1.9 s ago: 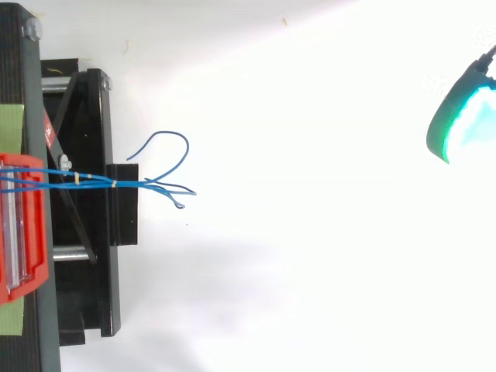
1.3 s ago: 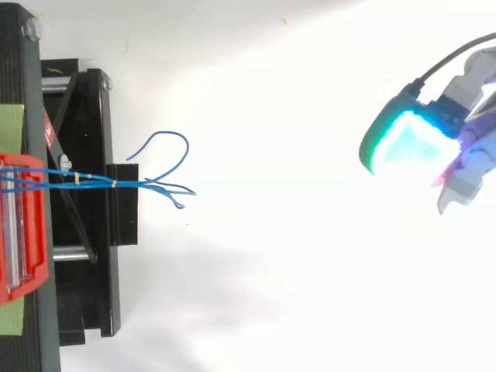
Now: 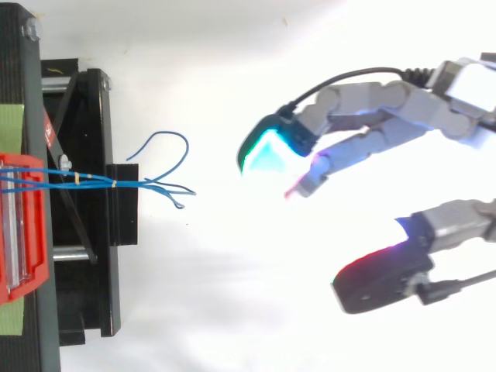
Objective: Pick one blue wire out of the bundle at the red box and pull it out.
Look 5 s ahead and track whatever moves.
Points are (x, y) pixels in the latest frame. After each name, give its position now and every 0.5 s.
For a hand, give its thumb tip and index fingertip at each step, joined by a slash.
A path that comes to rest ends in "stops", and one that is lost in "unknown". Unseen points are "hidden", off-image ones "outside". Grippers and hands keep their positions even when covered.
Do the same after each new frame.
blue wire: (109, 178) (109, 178) (109, 178) (109, 178) (109, 178) (109, 178) (109, 178) (109, 178) (109, 178) (111, 188) (113, 192)
tied bundle of blue wires: (107, 181) (107, 181) (107, 181) (107, 181) (107, 181) (107, 181) (107, 181) (107, 181) (107, 181) (112, 190) (115, 194)
robot hand with glowing fingertips: (333, 266)/(256, 188) (255, 244)/(203, 177) (180, 218)/(152, 166) (122, 226)/(99, 178) (99, 236)/(81, 194) (100, 227)/(84, 193) (106, 214)/(91, 188) (109, 206)/(94, 191) (111, 199)/(97, 195) (111, 204)/(97, 207) (111, 207)/(98, 211)

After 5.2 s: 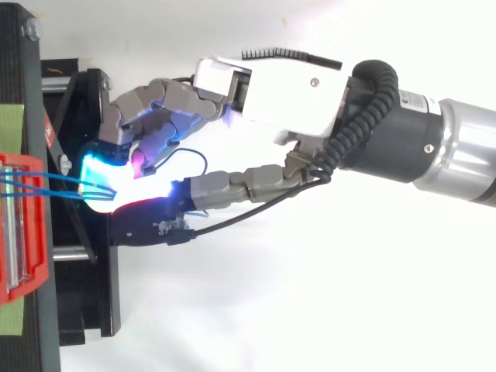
blue wire: (113, 191) (115, 188) (120, 198) (118, 197) (118, 199) (119, 202) stops
tied bundle of blue wires: (115, 193) (115, 193) (120, 202) (119, 202) (119, 201) (119, 205) stops
robot hand with glowing fingertips: (112, 206)/(98, 209) (102, 191)/(100, 206) (112, 222)/(105, 218) (114, 222)/(106, 219) (113, 224)/(106, 221) (124, 237)/(107, 223) (114, 229)/(106, 224) (114, 235)/(107, 225) (111, 229)/(107, 225) (109, 225)/(107, 225) (110, 229)/(107, 227)

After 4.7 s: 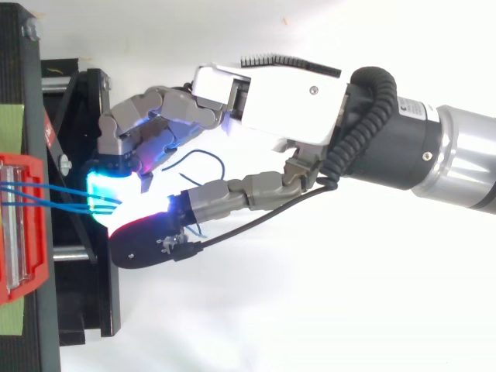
blue wire: (120, 202) (120, 204) (120, 207) (124, 208) (126, 208) (126, 206) (129, 206) stops
tied bundle of blue wires: (121, 206) (121, 208) (122, 210) (124, 212) (126, 212) (126, 210) (127, 212) (128, 214) (127, 216) (127, 213) (129, 212)
robot hand with glowing fingertips: (109, 226)/(107, 226) (110, 231)/(107, 228) (112, 237)/(108, 229) (112, 241)/(110, 230) (113, 242)/(112, 230) (120, 245)/(115, 230) (116, 241)/(115, 230) (106, 226)/(113, 230) (108, 227)/(111, 230) (108, 242)/(109, 231) (104, 235)/(111, 231)

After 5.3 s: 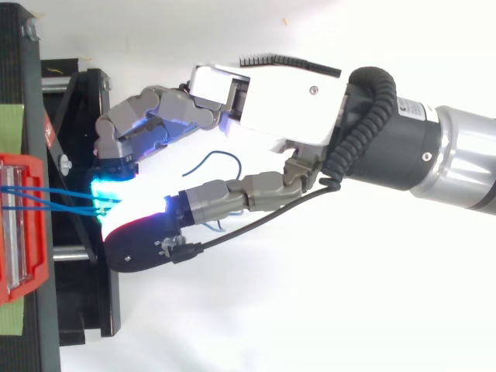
tied bundle of blue wires: (129, 210) (132, 212) (133, 213) (128, 214) (120, 226) (112, 232) (110, 229) stops
robot hand with glowing fingertips: (103, 230)/(113, 232) (108, 244)/(111, 234) (108, 244)/(110, 235) (107, 238)/(112, 234) (121, 255)/(113, 234) (118, 255)/(113, 234) (109, 241)/(113, 232) (101, 226)/(112, 230) (95, 212)/(113, 230) (96, 215)/(114, 230) (98, 218)/(115, 230)

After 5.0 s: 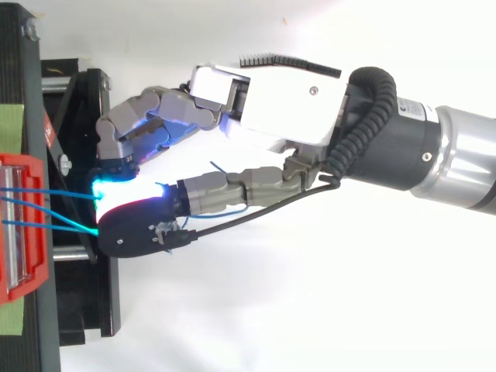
blue wire: (139, 203) (130, 223) (131, 225) (133, 229) (136, 233) (139, 237) (140, 242) (139, 245) (139, 247) stops
tied bundle of blue wires: (109, 227) (109, 227) (109, 227) (107, 230) (106, 233) (103, 238) (100, 242) stops
robot hand with glowing fingertips: (98, 218)/(115, 230) (111, 243)/(115, 231) (112, 243)/(116, 230) (113, 243)/(119, 234) (114, 243)/(121, 240) (117, 232)/(132, 248) (124, 243)/(139, 255) (130, 259)/(140, 259) (135, 267)/(141, 260) (139, 274)/(142, 261) (138, 274)/(140, 261)

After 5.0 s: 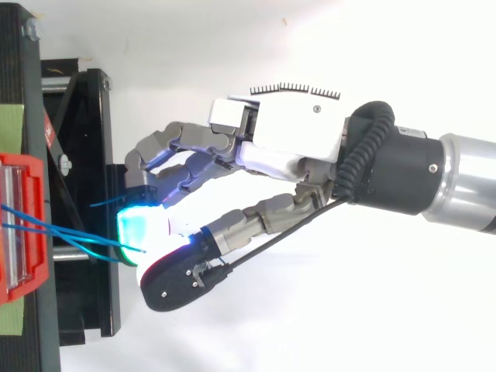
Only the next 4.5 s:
blue wire: (136, 249) (138, 250) (138, 253) (137, 253) (135, 253) (136, 257) (140, 260) (140, 260) (137, 258) (135, 257)
robot hand with glowing fingertips: (138, 274)/(140, 261) (128, 256)/(139, 262) (124, 233)/(139, 266) (135, 273)/(141, 266) (133, 273)/(141, 268) (128, 269)/(140, 272) (120, 239)/(141, 275) (121, 238)/(142, 275) (128, 257)/(144, 274) (136, 275)/(146, 274)

